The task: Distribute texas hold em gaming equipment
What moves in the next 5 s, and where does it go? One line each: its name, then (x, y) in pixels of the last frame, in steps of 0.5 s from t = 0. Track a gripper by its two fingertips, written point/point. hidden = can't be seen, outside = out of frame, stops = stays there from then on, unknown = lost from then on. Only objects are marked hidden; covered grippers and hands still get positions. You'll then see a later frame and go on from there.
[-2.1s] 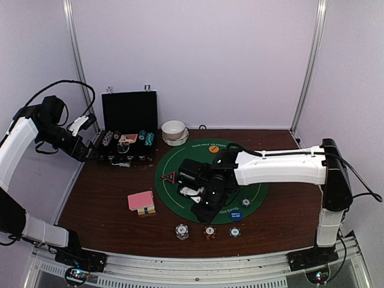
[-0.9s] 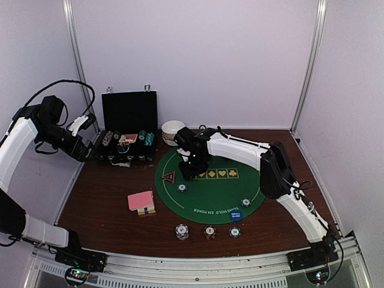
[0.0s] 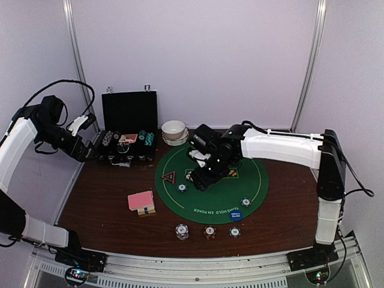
red and black chip stack: (209, 231) hidden hidden hidden hidden hidden (238, 158) (238, 156) stops
robot's right gripper: (196, 188)/(210, 179) (202, 235)/(215, 219) (201, 236)/(212, 224) (203, 236)/(210, 228) (204, 235)/(210, 228) (208, 225)/(214, 218) (228, 165)/(236, 162) (235, 152)/(242, 151) (236, 153)/(243, 152) (233, 153)/(245, 152) (235, 142)/(248, 141)

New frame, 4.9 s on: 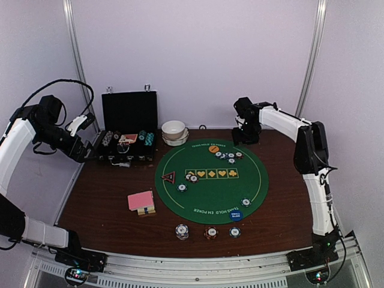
robot's right gripper: (235, 145)/(247, 144) (206, 195)/(221, 185) (203, 239)/(216, 223) (205, 241)/(216, 228) (207, 240)/(215, 230) (207, 238)/(215, 228) (208, 240)/(216, 230) (207, 239)/(215, 229) (208, 238)/(214, 231) (212, 232)/(218, 225) (218, 213)/(225, 207)

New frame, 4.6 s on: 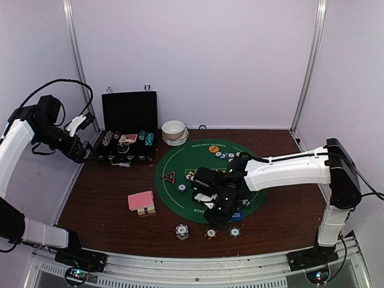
robot's right gripper: (213, 226)/(220, 219) (218, 212)/(225, 206) (217, 215)/(224, 210) (215, 215)/(227, 206) (181, 215)/(197, 199) (175, 230)/(188, 213) (177, 237)/(188, 221) (180, 236)/(187, 225) (178, 236)/(185, 224) (180, 234)/(185, 225) (175, 220)/(180, 211)

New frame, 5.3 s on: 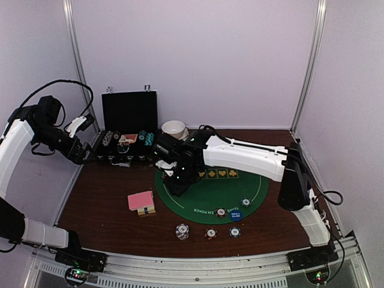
blue and white chip stack: (182, 231) (182, 231) (182, 231) (182, 231) (182, 231) (182, 231) (182, 231) hidden hidden hidden (210, 155)
robot's right gripper: (174, 193)/(181, 187) (178, 193)/(185, 188) (174, 197)/(181, 192) (173, 199)/(181, 193) (168, 193)/(181, 184) (171, 234)/(182, 217) (173, 236)/(183, 221) (176, 236)/(183, 225) (177, 233)/(182, 226) (181, 215)/(187, 207) (205, 156)/(212, 152)

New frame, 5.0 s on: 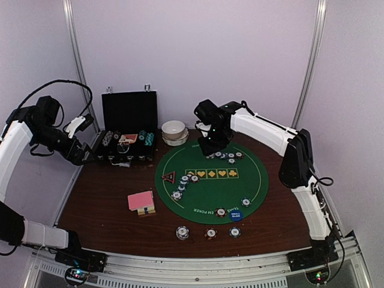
robot's right gripper: (205, 155)/(213, 151) (207, 160)/(214, 157) (206, 158)/(213, 156) (203, 156)/(215, 152) (181, 159)/(197, 148) (169, 220)/(183, 201) (173, 238)/(184, 219) (178, 240)/(186, 225) (180, 239)/(187, 226) (181, 238)/(187, 227) (182, 237)/(186, 228)

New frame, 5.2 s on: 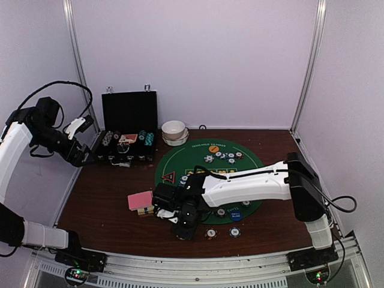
robot's right gripper: (182, 236)/(186, 228) (190, 205)/(197, 198) (250, 194)/(258, 190) (251, 192)/(259, 190) (246, 189)/(261, 184) (179, 210)/(195, 194) (175, 238)/(186, 220) (177, 241)/(186, 226) (178, 239)/(184, 228) (179, 237)/(184, 229) (185, 219)/(190, 211)

